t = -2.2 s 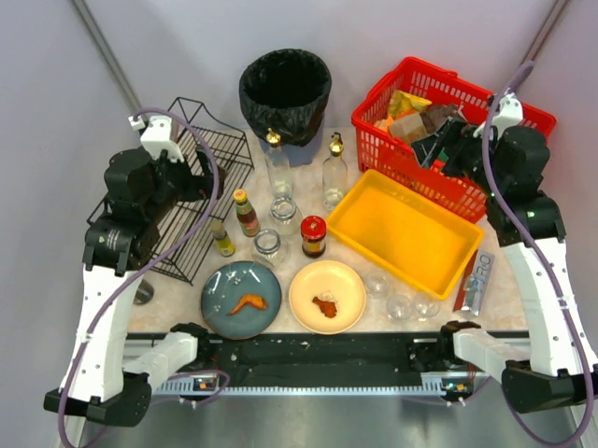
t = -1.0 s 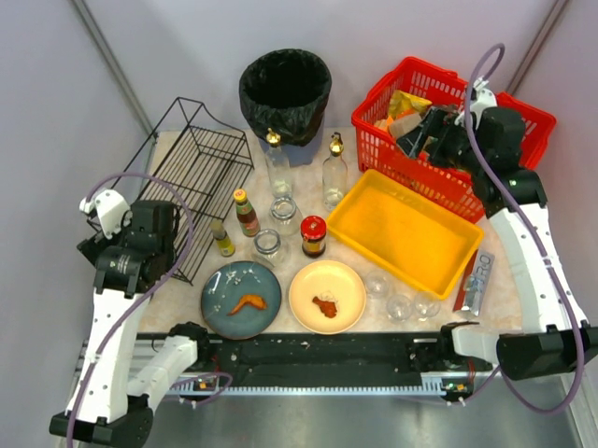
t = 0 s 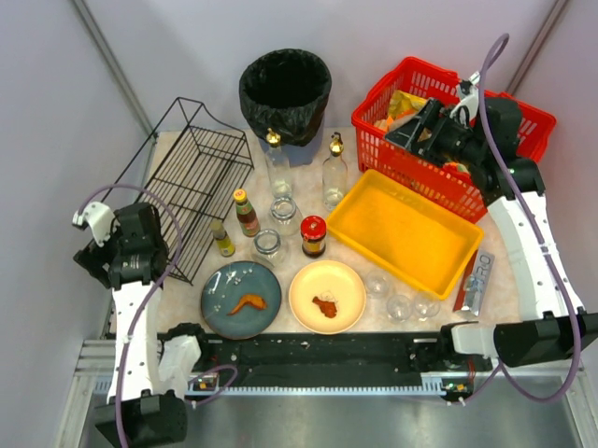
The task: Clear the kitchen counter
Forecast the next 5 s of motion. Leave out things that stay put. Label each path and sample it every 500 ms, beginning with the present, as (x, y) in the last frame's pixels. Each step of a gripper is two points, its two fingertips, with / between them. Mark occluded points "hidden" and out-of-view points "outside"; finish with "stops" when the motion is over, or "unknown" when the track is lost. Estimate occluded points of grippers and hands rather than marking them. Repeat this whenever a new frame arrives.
dark sauce bottle with black cap: hidden hidden hidden hidden (77, 218) (126, 181) (98, 169) (92, 171) (105, 181) (115, 191) (116, 191)
robot's left gripper: (91, 274)/(115, 246) (92, 271)/(109, 250) (94, 268)/(101, 258) (68, 258)/(77, 246) (29, 208)/(42, 194) (82, 152)/(96, 144) (53, 144)/(67, 134) (50, 147)/(63, 137) (68, 162)/(80, 153) (82, 170)/(94, 162) (61, 165)/(97, 140)
robot's right gripper: (386, 136)/(406, 147) (387, 138)/(408, 149) (393, 140)/(416, 151) (395, 132)/(418, 143) (396, 132)/(419, 143) (403, 135)/(428, 145) (407, 140)/(432, 150) (405, 140)/(430, 150) (404, 140)/(427, 151) (401, 144)/(424, 155) (402, 145)/(427, 156)

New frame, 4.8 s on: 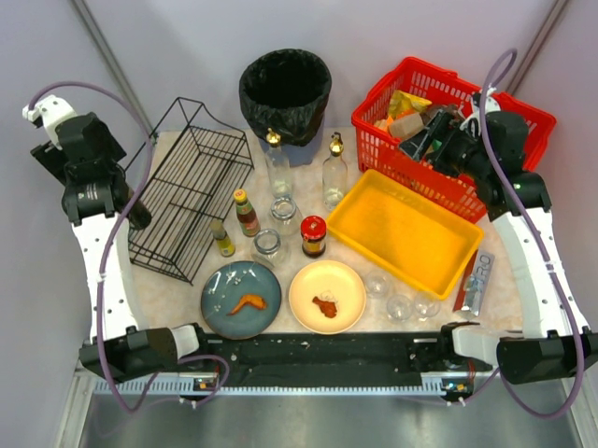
clear glass bottle with gold spout: (278, 166) (278, 166) (278, 166) (278, 166) (277, 166) (277, 166) (277, 165) (250, 134) (190, 121) (140, 123) (132, 129)
robot's left gripper: (67, 168)/(98, 147) (77, 122)/(120, 105) (210, 117)/(238, 116) (262, 139)/(287, 137) (264, 135)/(288, 137) (265, 137)/(285, 139) (268, 139)/(279, 140) (239, 101)/(253, 101) (158, 64)/(175, 59) (98, 78)/(114, 70) (89, 87)/(103, 79)
robot's right gripper: (402, 145)/(426, 156) (404, 144)/(428, 155) (407, 159)/(431, 169) (408, 166)/(433, 176) (410, 173)/(435, 184) (411, 175)/(437, 186) (413, 178)/(438, 188) (413, 178)/(439, 189) (415, 178)/(441, 188) (414, 183)/(441, 193) (416, 185)/(443, 195)

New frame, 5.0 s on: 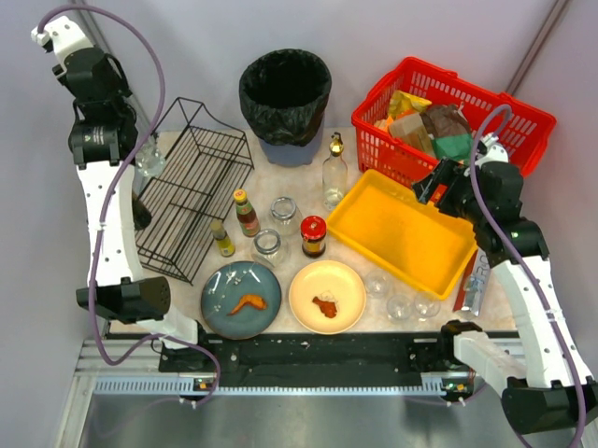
clear glass bottle with gold spout: (132, 130) (124, 126) (145, 139) (147, 146) stops
robot's left gripper: (88, 87)/(102, 79) (85, 82)/(101, 75) (118, 100)/(133, 95) (123, 115)/(137, 110) (99, 102)/(133, 88) (115, 77)/(154, 69) (254, 126)/(279, 131) (318, 146)/(345, 158) (321, 145)/(349, 156) (332, 146)/(342, 150) (330, 144)/(340, 148)
robot's right gripper: (416, 185)/(443, 195) (416, 186)/(443, 196) (416, 186)/(443, 196) (414, 187)/(441, 197) (413, 187)/(440, 197) (411, 187)/(438, 197) (403, 185)/(429, 192) (404, 186)/(429, 195) (409, 185)/(434, 194) (411, 185)/(437, 194) (413, 185)/(439, 195)

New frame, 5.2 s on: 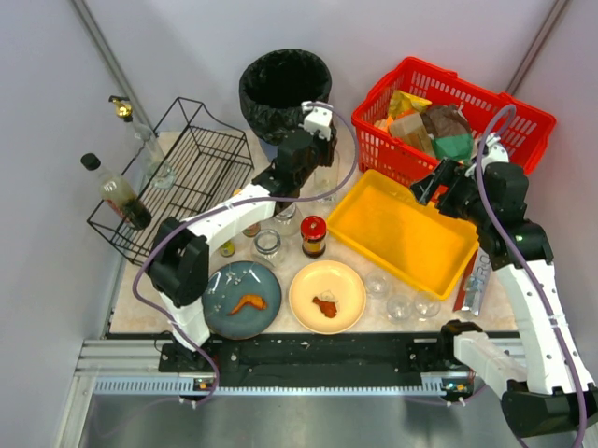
clear glass bottle with gold spout: (326, 169) (300, 130) (242, 107) (188, 97) (169, 89) (158, 89) (167, 103) (172, 116) (168, 114) stops
robot's left gripper: (325, 135)/(336, 139) (297, 85)/(310, 86) (213, 59)/(226, 57) (143, 47)/(157, 43) (130, 43)/(143, 39) (125, 41)/(138, 39) (144, 60)/(157, 59) (151, 80)/(162, 78) (136, 76)/(170, 69) (122, 54)/(161, 46) (181, 102)/(213, 99)

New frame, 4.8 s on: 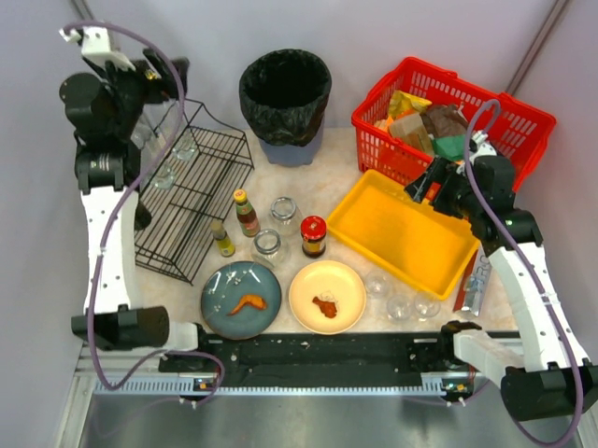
red sauce bottle with yellow cap: (247, 214) (247, 214) (247, 214) (247, 214) (245, 210) (224, 183) (182, 172) (156, 187) (152, 201) (153, 210) (153, 210)
robot's left gripper: (148, 62)/(186, 60) (220, 179)/(247, 174) (228, 199)/(255, 196) (235, 201)/(256, 202) (236, 202)/(247, 203) (215, 168)/(228, 168) (161, 164)/(175, 160) (141, 191)/(153, 183) (137, 207)/(150, 199) (138, 205)/(150, 197) (129, 201)/(155, 186)
robot's right gripper: (408, 188)/(434, 198) (401, 191)/(425, 202) (403, 201)/(428, 210) (401, 208)/(426, 217) (401, 204)/(426, 213) (401, 204)/(426, 213) (401, 204)/(426, 213) (400, 204)/(425, 214) (397, 206)/(421, 215) stops

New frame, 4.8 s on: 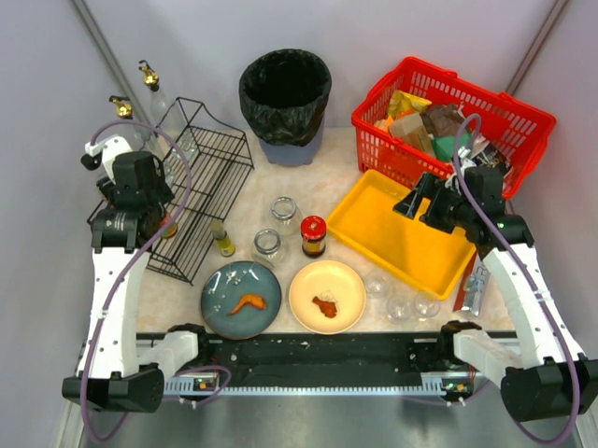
small yellow-label bottle: (222, 239) (222, 239) (222, 239) (222, 239) (222, 239) (222, 239) hidden hidden (231, 217) (226, 171) (196, 163)
robot's left gripper: (132, 203)/(155, 190) (127, 198)/(154, 182) (127, 195)/(156, 180) (142, 181)/(172, 168) (201, 205)/(227, 196) (205, 227)/(230, 215) (208, 237)/(230, 226) (215, 228)/(221, 225) (218, 208)/(226, 204) (210, 159)/(220, 156) (180, 155)/(189, 151)

